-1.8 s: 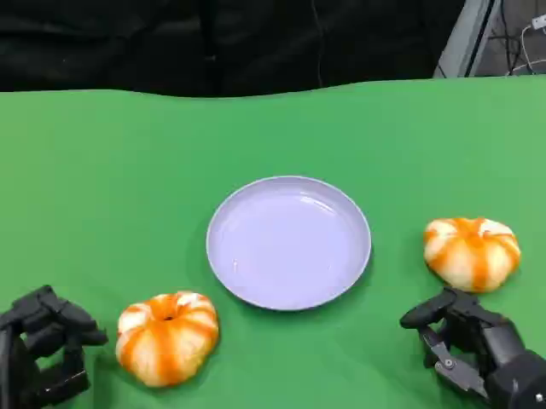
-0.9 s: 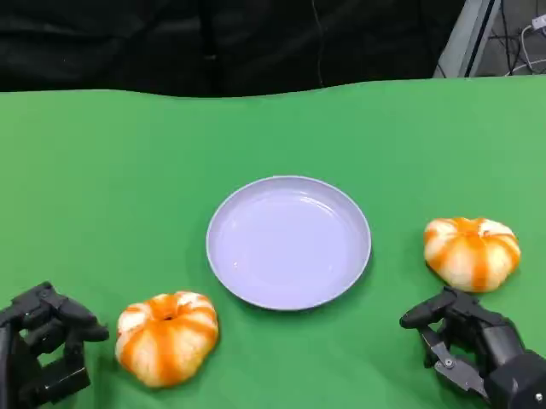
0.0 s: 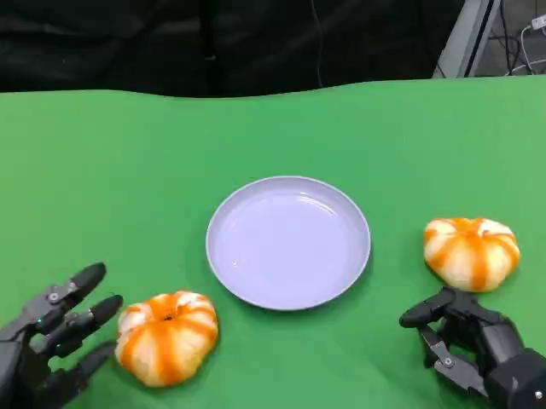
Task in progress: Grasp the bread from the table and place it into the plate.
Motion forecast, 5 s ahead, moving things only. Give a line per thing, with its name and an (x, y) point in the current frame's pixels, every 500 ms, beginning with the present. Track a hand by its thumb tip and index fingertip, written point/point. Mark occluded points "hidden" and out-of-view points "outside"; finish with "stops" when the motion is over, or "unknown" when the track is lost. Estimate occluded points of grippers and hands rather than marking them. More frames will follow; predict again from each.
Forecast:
orange-striped bread roll: (167, 338) (167, 338) (167, 338) (167, 338) (171, 327) (171, 325) (171, 325) (169, 326) (166, 330) (164, 314) (166, 289)
left robot hand: (114, 344)/(103, 267) (156, 371)/(155, 278) (164, 390)/(168, 291) (173, 398)/(180, 302) (189, 383)/(191, 294) (181, 364)/(193, 290) (176, 358)/(194, 298) (173, 357)/(195, 310) (174, 360)/(191, 321) (171, 346)/(191, 305) (173, 325)/(194, 282)

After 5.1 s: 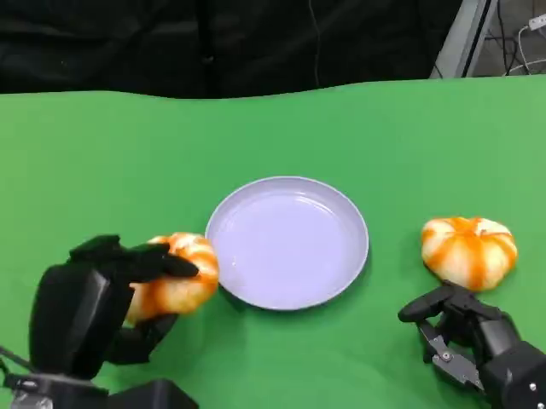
orange-striped bread roll: (170, 278) (199, 251) (228, 242) (258, 238) (272, 229) (276, 243) (279, 264) stops
left robot hand: (177, 314)/(197, 272) (204, 291)/(226, 251) (233, 279)/(255, 244) (268, 274)/(285, 245) (283, 265)/(298, 238) (295, 268)/(310, 221) (308, 275)/(323, 202) (298, 263)/(308, 178) (268, 245)/(274, 154) (216, 240)/(204, 185) (167, 251)/(141, 218)

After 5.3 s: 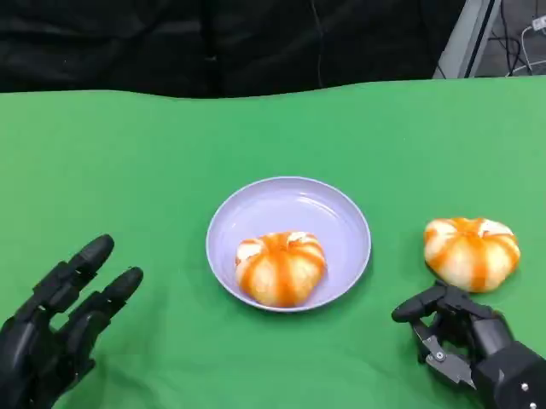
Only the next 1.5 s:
left robot hand: (139, 272)/(109, 239) (119, 316)/(103, 245) (96, 311)/(106, 269) (78, 313)/(99, 301)

